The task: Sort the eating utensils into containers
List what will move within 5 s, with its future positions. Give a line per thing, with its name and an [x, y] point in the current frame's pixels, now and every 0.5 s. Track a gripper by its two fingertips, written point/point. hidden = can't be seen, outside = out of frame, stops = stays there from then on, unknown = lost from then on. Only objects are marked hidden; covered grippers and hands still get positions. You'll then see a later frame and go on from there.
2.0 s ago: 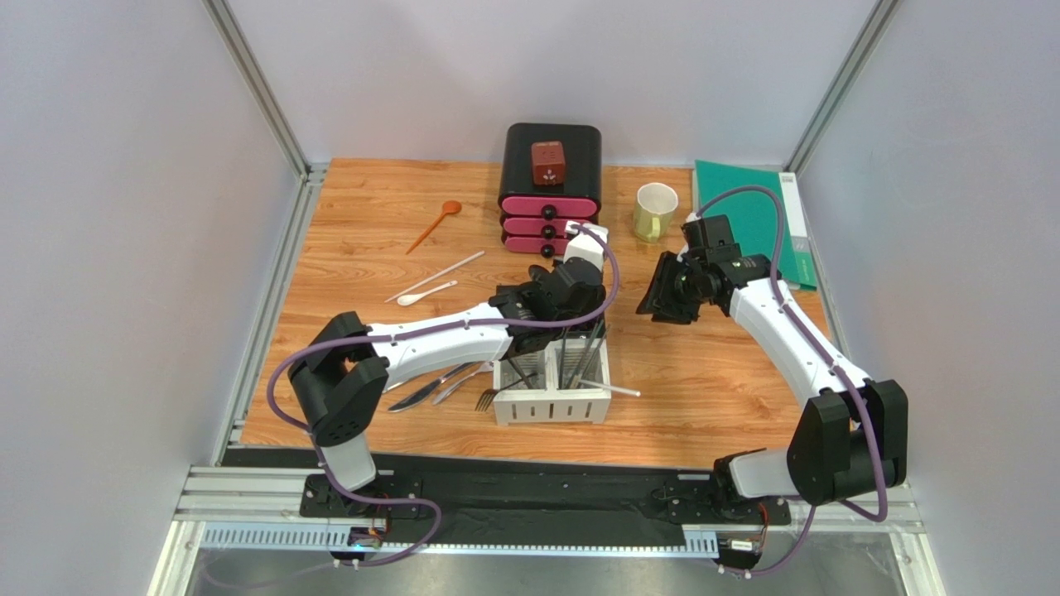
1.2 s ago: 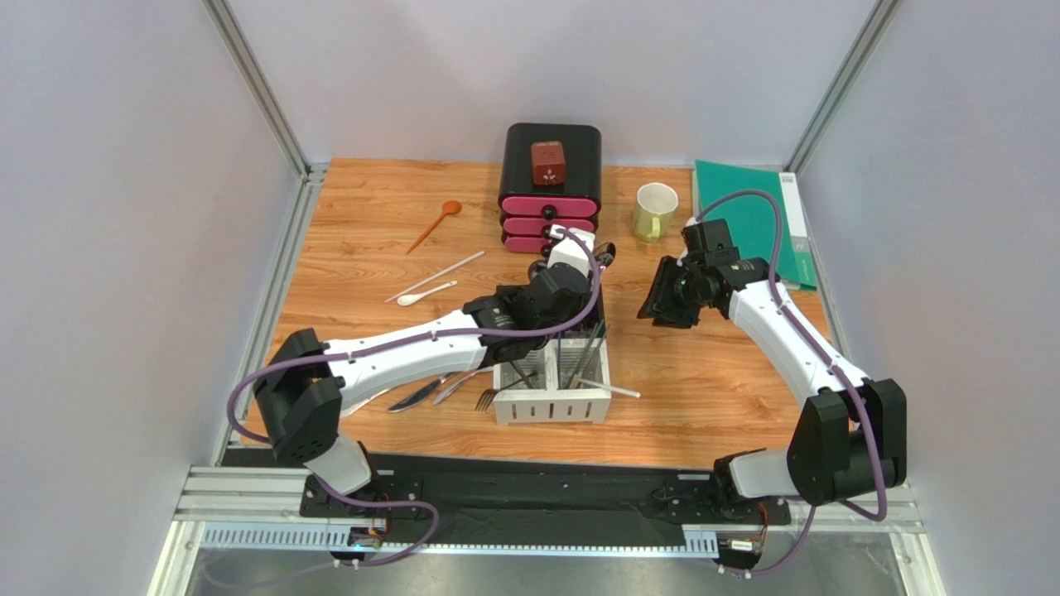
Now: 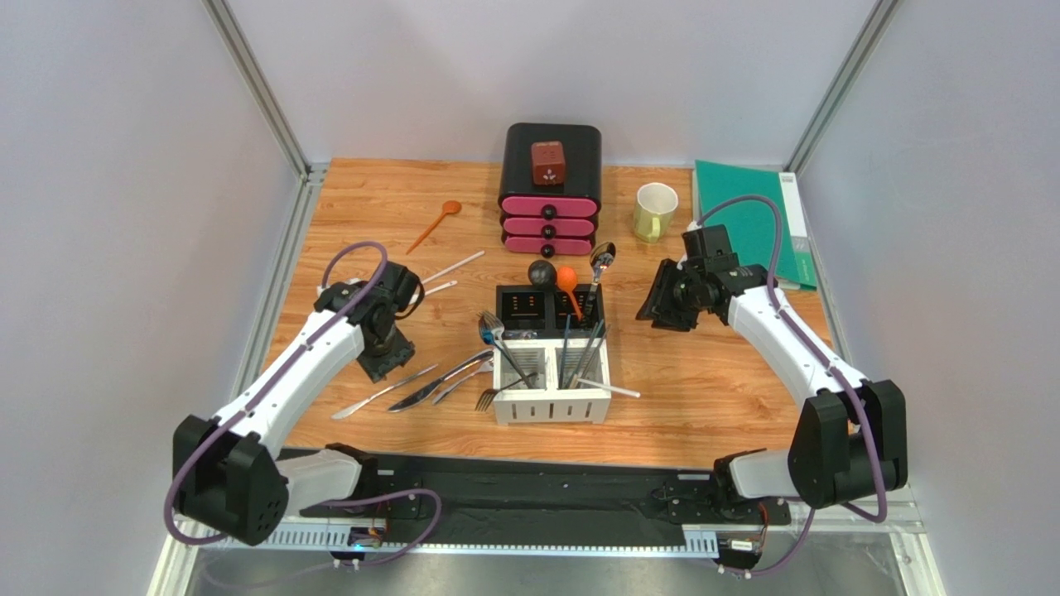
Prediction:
robot's left gripper: [383, 375]/[397, 365] [389, 386]/[401, 375] [387, 384]/[398, 373] [389, 391]/[398, 381] [388, 390]/[396, 380] [385, 387]/[393, 377] [386, 387]/[394, 377] [392, 393]/[399, 382] [393, 385]/[396, 378] [379, 415]/[379, 415] [368, 396]/[368, 396]

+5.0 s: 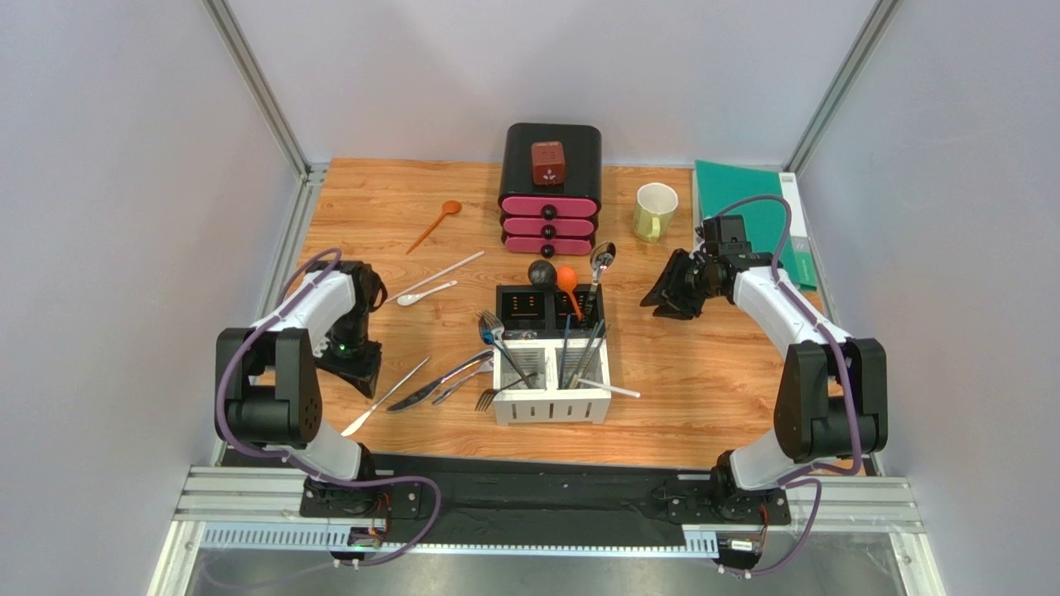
robot's left gripper: [368, 397]/[368, 397] [365, 402]/[365, 402] [368, 394]/[368, 394] [380, 395]/[380, 395] [385, 380]/[385, 380] [396, 376]/[396, 376] [411, 359]/[411, 359] [397, 312]/[404, 307] [374, 302]/[388, 294] [322, 319]/[339, 307] [268, 311]/[282, 296]
robot's right gripper: [643, 303]/[654, 311] [645, 303]/[656, 311] [650, 301]/[661, 309] [650, 301]/[661, 309] [651, 300]/[662, 309] [651, 300]/[662, 309] [651, 300]/[661, 309] [660, 248]/[671, 256] [575, 169]/[587, 171] [440, 312]/[453, 307] [402, 395]/[414, 385]

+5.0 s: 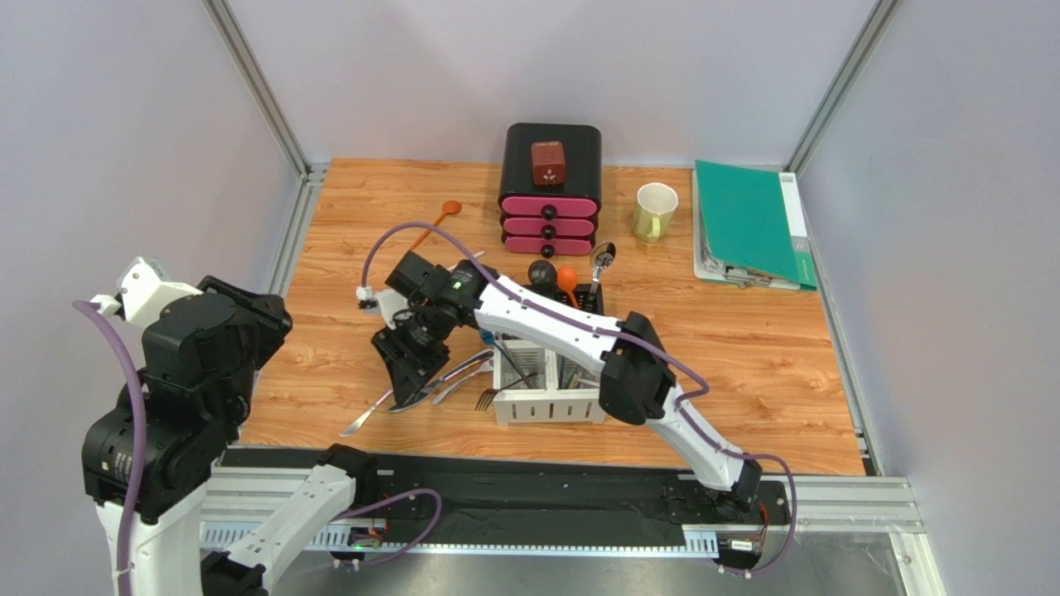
slim silver knife: [384, 397] [384, 397] [384, 397] [383, 386] [393, 362] [406, 345] [416, 338] stops
robot's left gripper: [264, 309]/[277, 294] [277, 301]/[288, 289] [290, 297]/[300, 288] [291, 297]/[301, 288] [296, 300]/[305, 292] [310, 332]/[324, 319] [352, 339]/[368, 331] [395, 330]/[406, 327] [401, 329]/[408, 328] [404, 334]/[408, 333] [403, 341]/[407, 341]
robot's right gripper: [400, 400]/[413, 390] [383, 403]/[396, 393] [378, 410]/[392, 401] [367, 396]/[382, 387] [370, 373]/[386, 365] [400, 337]/[418, 331] [416, 202]/[434, 200] [551, 188]/[570, 191] [593, 200]/[612, 205] [602, 197]/[621, 202] [613, 196]/[631, 203]

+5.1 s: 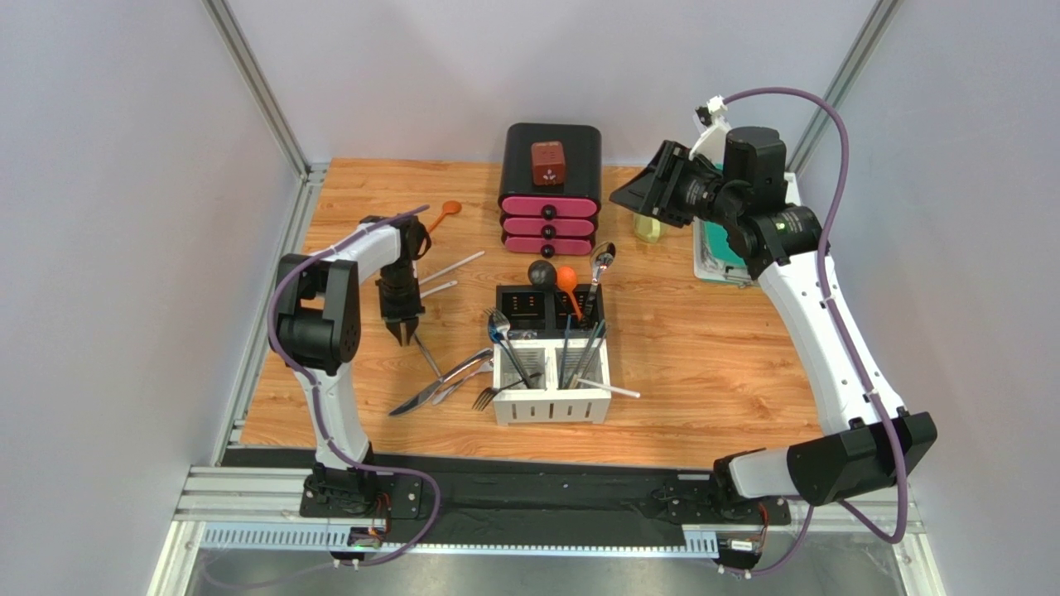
slim silver knife: [416, 338] [416, 338] [416, 338] [417, 339] [415, 343] [409, 344] [416, 305] [468, 254] [506, 244] [505, 255] [512, 276]
robot's left gripper: [403, 343]/[406, 342] [403, 321]/[411, 319] [412, 327]/[419, 325] [409, 337]/[418, 335] [415, 341]/[415, 341] [410, 352]/[410, 352] [396, 300]/[396, 300] [460, 208]/[460, 208] [514, 234]/[514, 234] [504, 242]/[504, 242] [519, 275]/[519, 275]
robot's right gripper: [613, 196]/[631, 202] [613, 203]/[631, 210] [619, 205]/[637, 211] [619, 212]/[636, 218] [623, 212]/[640, 219] [622, 212]/[639, 219] [621, 211]/[638, 218] [616, 221]/[631, 230] [619, 225]/[634, 234] [618, 232]/[633, 241] [618, 241]/[633, 250]

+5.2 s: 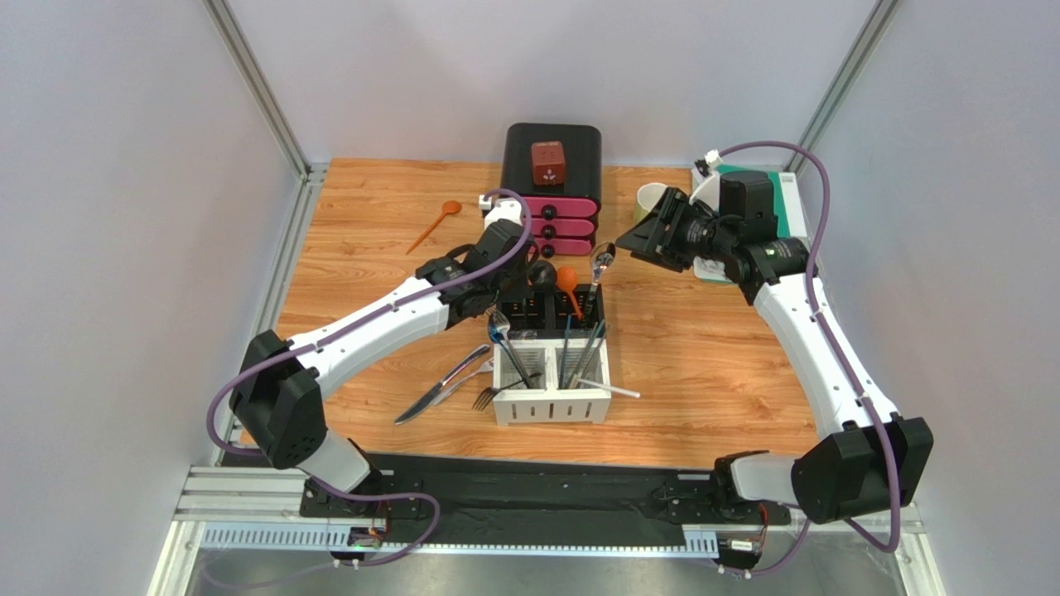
robot's left gripper: [522, 282]/[522, 282] [526, 292]/[526, 292] [522, 302]/[524, 302] [511, 289]/[516, 289] [424, 272]/[433, 268] [440, 376]/[453, 368] [440, 388]/[448, 381] [437, 380]/[444, 375] [433, 382]/[438, 378] [450, 360]/[462, 356] [450, 377]/[465, 376]

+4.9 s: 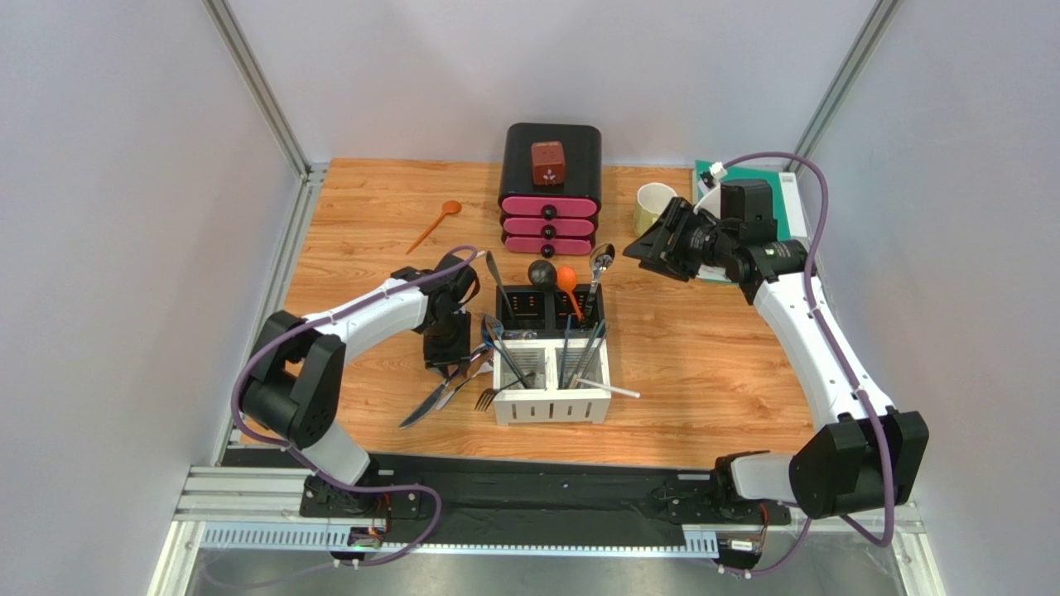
silver fork: [469, 379] [469, 379] [469, 379] [465, 377] [451, 367] [430, 346] [438, 310] [509, 326] [526, 350] [530, 360] [534, 363]
robot's left gripper: [450, 376]/[465, 375] [459, 380]/[473, 381] [465, 383]/[477, 385] [468, 387]/[468, 387] [455, 370]/[455, 370] [426, 353]/[426, 353] [436, 296]/[436, 296] [520, 322]/[520, 322] [528, 339]/[528, 339] [521, 352]/[526, 352] [487, 323]/[505, 321]
robot's right gripper: [626, 251]/[641, 262] [626, 253]/[641, 264] [629, 252]/[644, 262] [629, 251]/[644, 262] [629, 251]/[644, 262] [629, 251]/[643, 262] [628, 252]/[643, 262] [627, 260]/[641, 271] [625, 262]/[639, 273] [622, 271]/[636, 282] [623, 277]/[637, 287]

